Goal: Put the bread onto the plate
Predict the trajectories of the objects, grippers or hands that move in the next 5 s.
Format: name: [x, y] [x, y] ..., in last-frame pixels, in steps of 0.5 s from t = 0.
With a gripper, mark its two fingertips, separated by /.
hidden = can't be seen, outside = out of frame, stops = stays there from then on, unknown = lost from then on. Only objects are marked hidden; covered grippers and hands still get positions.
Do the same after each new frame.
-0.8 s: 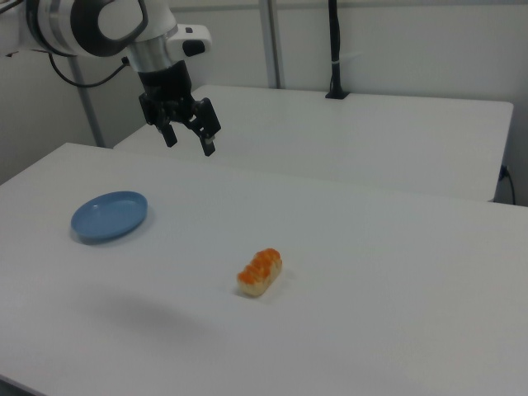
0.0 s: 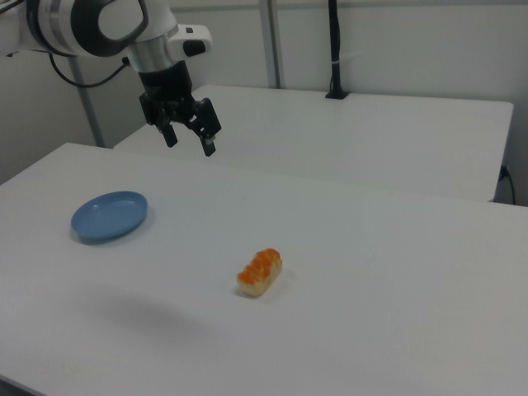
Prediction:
orange-topped bread: [260, 272] [260, 272] [260, 272] [260, 272] [260, 272] [252, 264] [225, 232] [197, 201] [162, 194] [124, 195] [108, 200]
gripper: [210, 154]/[175, 146] [217, 157]/[182, 149] [229, 167]/[191, 160] [249, 205]/[210, 201] [266, 240]/[232, 233] [273, 268]/[241, 258] [273, 278]/[252, 269] [227, 217]/[213, 211] [140, 194]/[130, 187] [125, 205]/[117, 199] [116, 210]/[108, 203]

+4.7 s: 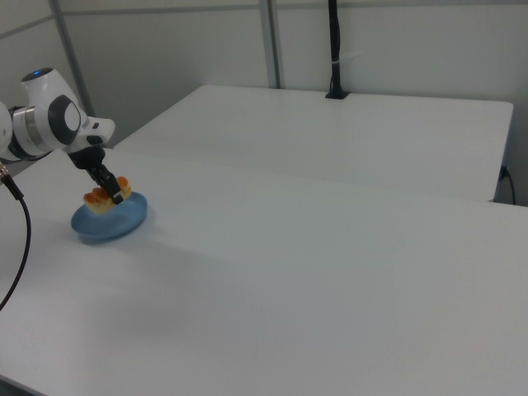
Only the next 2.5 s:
orange-topped bread: [107, 196] [108, 203] [109, 210] [110, 215] stops
gripper: [119, 203]/[111, 195] [116, 217]/[107, 210] [120, 217]/[104, 206] [129, 186]/[115, 175] [153, 151]/[140, 143] [186, 141]/[158, 133]

